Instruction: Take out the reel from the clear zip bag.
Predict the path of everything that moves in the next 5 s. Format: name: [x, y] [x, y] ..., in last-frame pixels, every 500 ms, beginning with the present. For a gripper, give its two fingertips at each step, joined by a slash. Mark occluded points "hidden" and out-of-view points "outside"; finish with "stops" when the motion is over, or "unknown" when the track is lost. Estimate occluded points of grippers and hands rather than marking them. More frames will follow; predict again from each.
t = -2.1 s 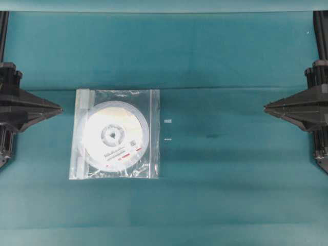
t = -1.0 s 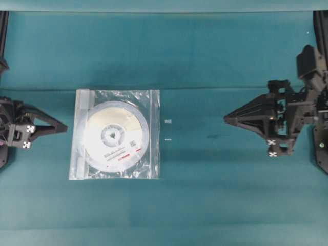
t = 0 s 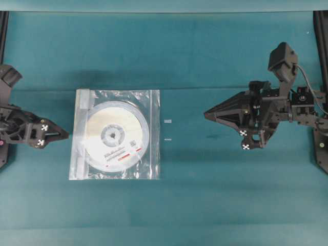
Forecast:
robot's left gripper: [73, 132]/[82, 138] [77, 133]/[87, 137] [84, 134]/[96, 139] [94, 134]/[106, 138] [97, 135]/[103, 137] [97, 136]/[99, 136] [95, 135]/[96, 135] stops
robot's right gripper: [210, 113]/[211, 112] [210, 113]/[211, 112] [210, 113]/[211, 112] [210, 113]/[211, 111] [210, 113]/[211, 111] [210, 113]/[211, 112] [208, 119]/[209, 118] [174, 133]/[190, 118] [160, 139]/[177, 126] [143, 133]/[161, 122] [141, 132]/[159, 122]

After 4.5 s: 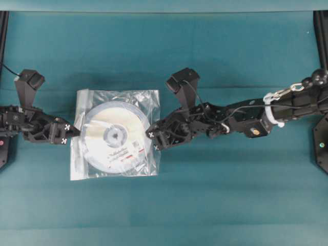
white component reel: [116, 137] [116, 137] [115, 137] [114, 139] [115, 139] [118, 138] [126, 138] [136, 137] [141, 137] [152, 137] [162, 137]
robot's right gripper: [143, 133]/[161, 122] [141, 132]/[159, 122] [135, 132]/[154, 123] [137, 132]/[148, 127] [142, 128]/[145, 126] [145, 128]/[148, 126] [154, 128]/[158, 126] [165, 127]/[168, 126] [170, 128]/[173, 127] [181, 128]/[183, 127] [191, 129]/[193, 128]

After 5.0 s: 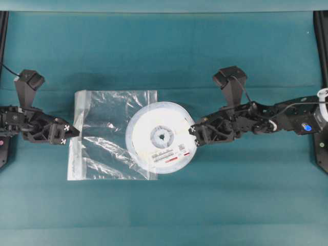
white component reel: [162, 137] [171, 138] [181, 138] [189, 138] [195, 138] [199, 138] [200, 139] [199, 140] stops
robot's right gripper: [191, 129]/[193, 128] [200, 129]/[202, 128] [211, 130]/[213, 129] [221, 130]/[224, 129] [226, 130]/[228, 130] [231, 130]/[233, 129] [231, 130]/[234, 129] [231, 134]/[234, 133] [222, 135]/[238, 130] [221, 135]/[241, 130] [221, 131]/[241, 127]

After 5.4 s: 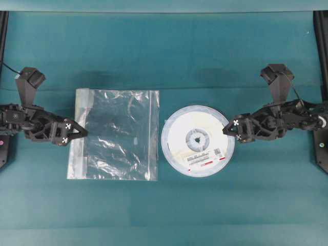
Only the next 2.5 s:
robot's left gripper: [92, 131]/[103, 136] [86, 131]/[97, 137] [68, 119]/[74, 133] [64, 118]/[66, 140] [67, 114]/[66, 143] [67, 114]/[66, 143]
robot's right gripper: [221, 129]/[241, 125] [221, 129]/[240, 123] [225, 124]/[239, 112] [236, 127]/[246, 106] [254, 124]/[260, 93] [261, 123]/[266, 92]

